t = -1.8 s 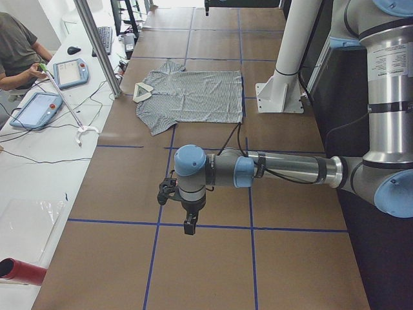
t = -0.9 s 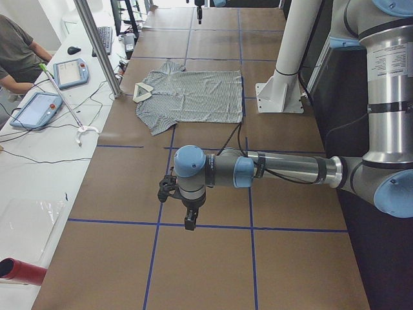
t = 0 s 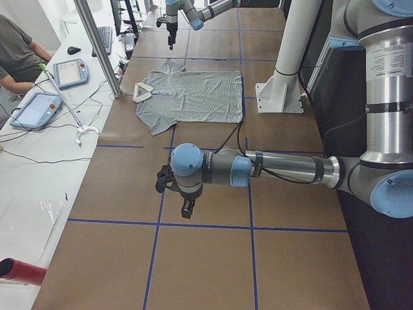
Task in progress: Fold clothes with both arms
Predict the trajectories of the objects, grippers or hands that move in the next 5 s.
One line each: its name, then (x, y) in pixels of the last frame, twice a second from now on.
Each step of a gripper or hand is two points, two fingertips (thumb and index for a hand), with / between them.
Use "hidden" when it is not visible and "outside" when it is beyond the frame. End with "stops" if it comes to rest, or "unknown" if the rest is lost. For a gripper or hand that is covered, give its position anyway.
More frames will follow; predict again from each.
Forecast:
robot's left gripper: (190, 213)/(197, 191) (184, 209)/(192, 188) (184, 209)/(192, 188) (184, 210)/(192, 188) (184, 210)/(193, 188) (185, 210)/(193, 188) (186, 208)/(194, 186) (184, 186)/(191, 164) (165, 152)/(170, 134) (157, 133)/(159, 120) (154, 135)/(156, 124)
robot's right gripper: (173, 51)/(175, 46) (167, 59)/(170, 54) (167, 64)/(170, 59) (168, 65)/(169, 63) (166, 66)/(166, 66) (164, 77)/(164, 77) (158, 80)/(158, 80) (160, 78)/(165, 74) (175, 66)/(180, 62) (191, 55)/(194, 52) (193, 53)/(196, 50)

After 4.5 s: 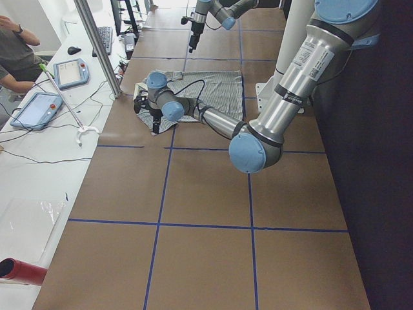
hand on the right: (3, 17)/(0, 19) (3, 16)/(0, 19) (3, 16)/(0, 19) (9, 24)/(5, 29) (24, 31)/(23, 35) (47, 37)/(49, 38) (63, 41)/(67, 40) stops
robot's left gripper: (156, 133)/(159, 120) (154, 135)/(155, 125) (154, 136)/(155, 129) (154, 133)/(154, 133) (154, 131)/(154, 130) (154, 136)/(154, 131) (152, 137)/(153, 132) (153, 137)/(153, 132) (153, 136)/(154, 133) (154, 130)/(154, 130) (157, 111)/(157, 110)

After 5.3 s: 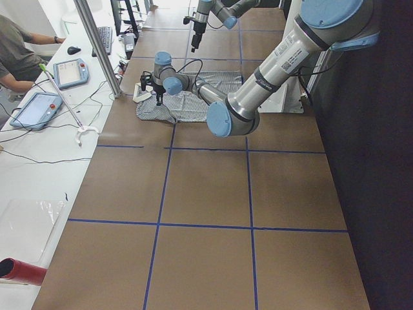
hand on the right: (63, 41)/(67, 39) (61, 44)/(66, 41) (58, 47)/(64, 42) (57, 48)/(64, 42) (57, 48)/(64, 41) (57, 48)/(64, 41) (59, 47)/(65, 41) (62, 42)/(67, 39) stops
robot's left gripper: (159, 106)/(159, 106) (157, 105)/(157, 105) (157, 105)/(157, 104) (163, 106)/(162, 98) (182, 106)/(183, 95) (191, 112)/(191, 99) (191, 112)/(191, 100) (191, 111)/(191, 99) (190, 111)/(190, 98) (200, 108)/(198, 96) (234, 116)/(229, 105)
robot's right gripper: (193, 54)/(197, 51) (193, 54)/(197, 51) (193, 54)/(197, 51) (198, 57)/(203, 55) (223, 68)/(229, 65) (236, 73)/(241, 69) (237, 75)/(242, 71) (239, 76)/(243, 72) (241, 74)/(242, 74) stops

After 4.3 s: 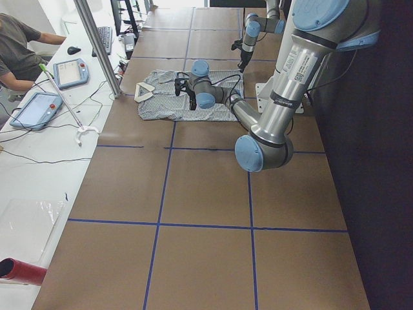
striped polo shirt: (190, 96) (190, 96) (190, 96) (190, 95) (190, 95) (189, 95) (186, 95) (184, 96) (180, 95) (176, 95) (175, 95)
robot's left gripper: (191, 109)/(191, 97) (219, 111)/(216, 99) (240, 122)/(235, 112) (243, 125)/(239, 117) (242, 119)/(242, 119) (249, 107)/(249, 106) (247, 95)/(247, 95) (210, 101)/(210, 101) (178, 107)/(178, 107) (160, 112)/(160, 111) (157, 114)/(157, 113)
robot's right gripper: (242, 74)/(242, 74) (242, 73)/(242, 73) (242, 73)/(242, 73) (242, 73)/(242, 73) (242, 73)/(242, 73) (243, 71)/(243, 71) (235, 59)/(236, 59) (207, 57)/(207, 57) (181, 62)/(181, 62) (166, 67)/(166, 67) (163, 69)/(163, 69)

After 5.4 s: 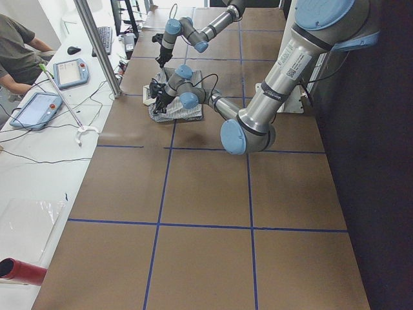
striped polo shirt: (174, 95) (174, 95) (174, 95) (174, 96) (174, 96) (175, 95) (176, 95) (180, 93) (201, 83) (213, 77) (217, 77)
robot's left gripper: (155, 114)/(155, 113) (155, 116)/(154, 113) (157, 110)/(156, 107) (161, 107)/(160, 104) (161, 106)/(161, 103) (161, 107)/(160, 104) (161, 107)/(161, 104) (162, 107)/(161, 104) (169, 103)/(169, 99) (194, 97)/(193, 93) (214, 95)/(213, 91)
robot's right gripper: (162, 69)/(163, 69) (155, 70)/(162, 67) (163, 66)/(173, 63) (189, 70)/(197, 68) (195, 74)/(202, 72) (197, 73)/(201, 72) (199, 72)/(199, 72) (207, 64)/(207, 64) (230, 58)/(230, 58) (252, 58)/(252, 58) (260, 60)/(262, 58)

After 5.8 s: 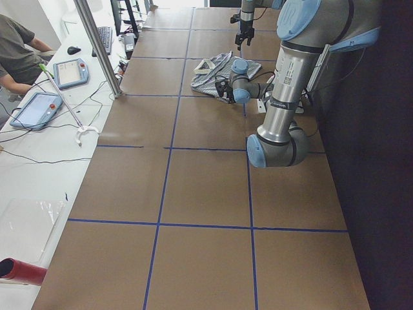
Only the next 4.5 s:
striped polo shirt: (224, 77) (224, 77) (224, 77) (224, 77) (223, 78) (215, 85) (207, 93) (198, 101) (192, 104) (187, 106)
robot's left gripper: (230, 103)/(228, 98) (231, 104)/(229, 99) (231, 104)/(229, 100) (230, 103)/(229, 100) (227, 101)/(227, 101) (212, 103)/(212, 102) (183, 114)/(183, 114) (151, 121)/(151, 121) (144, 122)/(145, 119) (154, 115)/(155, 110)
robot's right gripper: (240, 52)/(248, 48) (235, 52)/(243, 48) (234, 52)/(243, 48) (234, 53)/(243, 49) (235, 53)/(244, 49) (234, 53)/(243, 49) (233, 52)/(242, 48) (229, 52)/(238, 49) (219, 57)/(228, 54) (212, 70)/(219, 65)

